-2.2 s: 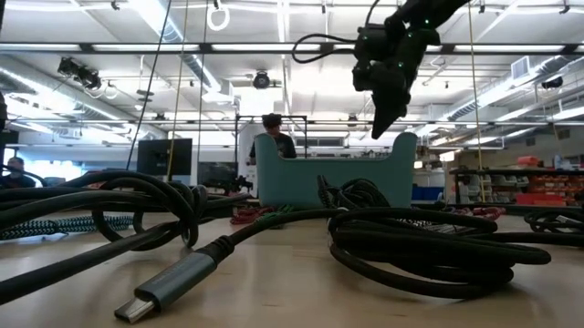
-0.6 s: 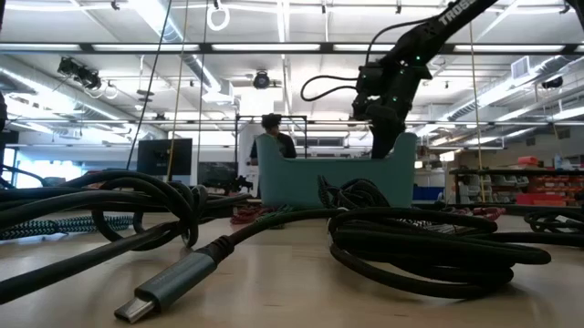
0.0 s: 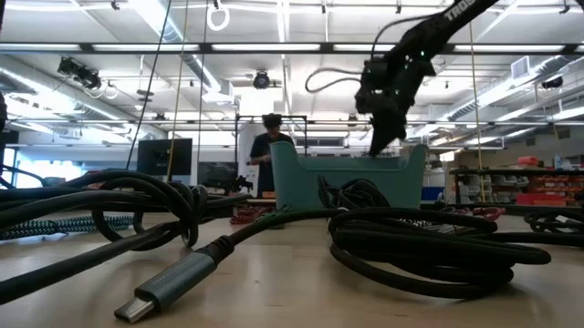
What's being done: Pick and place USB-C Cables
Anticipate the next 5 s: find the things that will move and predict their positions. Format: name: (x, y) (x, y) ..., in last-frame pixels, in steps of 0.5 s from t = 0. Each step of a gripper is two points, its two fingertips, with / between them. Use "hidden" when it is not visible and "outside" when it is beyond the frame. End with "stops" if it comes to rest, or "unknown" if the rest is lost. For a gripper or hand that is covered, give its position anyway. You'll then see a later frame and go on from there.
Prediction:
pinkish-red coiled cable: (474, 214) (474, 214) (474, 214) (474, 214) (474, 214) (467, 214) (454, 118) (428, 37) (388, 38) (360, 132) hidden
robot's right gripper: (369, 153)/(369, 153) (395, 59)/(395, 59) (446, 91)/(447, 91) (467, 169)/(484, 175) (464, 204)/(493, 207) (457, 226)/(481, 228) (465, 191)/(469, 192) outside (379, 42)/(379, 44) (368, 139)/(368, 140) (378, 177)/(377, 179)

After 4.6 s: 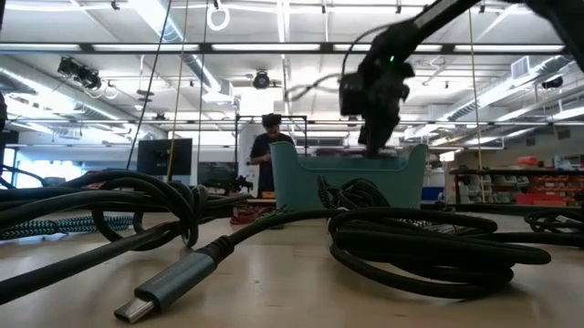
robot's left gripper: outside outside outside outside outside outside outside (133, 84)/(144, 83) (58, 162)/(91, 157) (41, 211)/(83, 200) (41, 216)/(71, 206)
robot's right gripper: (372, 156)/(371, 158) (378, 176)/(377, 178) (365, 179)/(364, 180) (362, 184)/(361, 185) (376, 201)/(375, 202) (369, 186)/(363, 193) (318, 93)/(313, 102) (319, 56)/(318, 61) (324, 63)/(323, 68) stops

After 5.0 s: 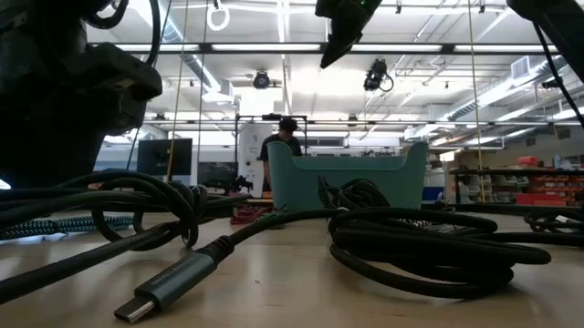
teal and black braided cable: (62, 226) (62, 226) (60, 224) (214, 111) (271, 86) (327, 122) (338, 157) (330, 168) hidden hidden hidden
robot's left gripper: (41, 216)/(71, 206) (31, 245)/(56, 241) (69, 229)/(71, 229) (243, 99)/(243, 99) (273, 78)/(274, 78) (338, 122)/(338, 122) (332, 169)/(332, 168) (323, 170)/(323, 170) (327, 182)/(328, 182) (327, 187)/(327, 187) (322, 189)/(322, 189)
robot's right gripper: (323, 62)/(322, 66) (322, 61)/(321, 66) (322, 61)/(321, 66) (336, 74)/(337, 75) (366, 52)/(372, 55) (370, 44)/(376, 48) (367, 41)/(372, 46) stops

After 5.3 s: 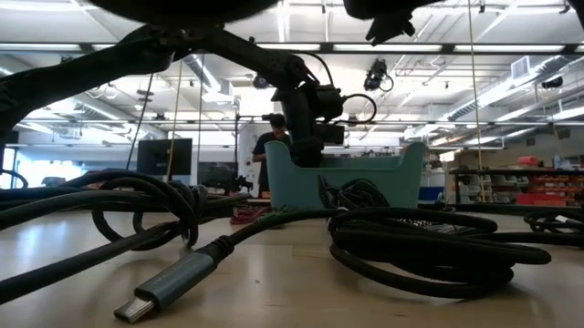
red braided cable: (253, 215) (253, 215) (253, 215) (253, 215) (253, 215) (253, 215) (253, 215) (253, 214) (258, 172) (265, 120) (272, 67)
robot's left gripper: (317, 191)/(317, 191) (318, 192)/(317, 192) (320, 168)/(322, 170) (292, 98)/(303, 94) (248, 110)/(263, 112) (226, 184)/(250, 187) (216, 214)/(241, 218) (233, 214)/(257, 217) (242, 213)/(244, 213) (189, 121)/(190, 121) (232, 66)/(233, 66)
robot's right gripper: (365, 40)/(371, 45) (365, 40)/(371, 45) (366, 40)/(371, 45) (366, 40)/(371, 45) (371, 45)/(375, 49) (374, 46)/(378, 51) (376, 47)/(379, 52) (373, 43)/(376, 49) stops

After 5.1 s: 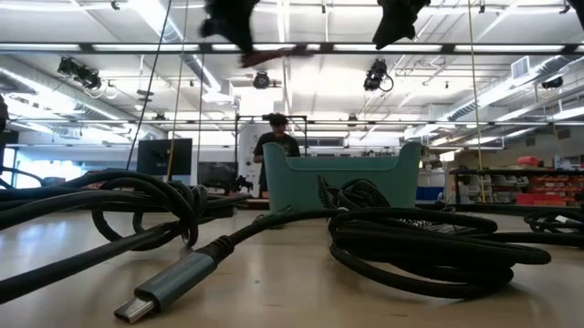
teal plastic bin: (342, 180) (342, 180) (342, 180) (342, 180) (339, 180) (332, 181) (324, 181) (317, 180) (311, 177) (307, 177) (307, 180)
red braided cable: (274, 56) (312, 69) (328, 128) (325, 151) (318, 158) (311, 165) (303, 168) hidden hidden hidden hidden
robot's left gripper: (256, 57)/(256, 57) (287, 80)/(287, 80) (306, 140)/(306, 140) (298, 158)/(298, 158) (295, 160)/(295, 160) (283, 167)/(283, 167) (269, 170)/(269, 169) (284, 168)/(284, 168) (267, 182)/(267, 182) (268, 195)/(268, 196) (294, 146)/(294, 148)

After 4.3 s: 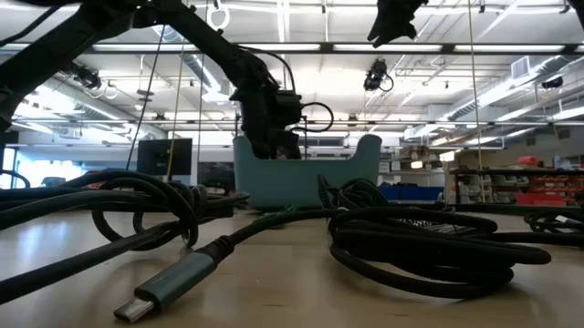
red braided cable: hidden hidden (294, 161) hidden hidden hidden hidden hidden hidden (285, 168) (286, 171)
robot's left gripper: (267, 195)/(267, 196) (272, 185)/(271, 186) (317, 106)/(317, 106) (306, 126)/(306, 126) (284, 172)/(285, 171) (286, 174)/(294, 174) (285, 174)/(293, 174) (276, 196)/(283, 198) (287, 184)/(290, 184) (290, 175)/(291, 175) (296, 174)/(296, 174)

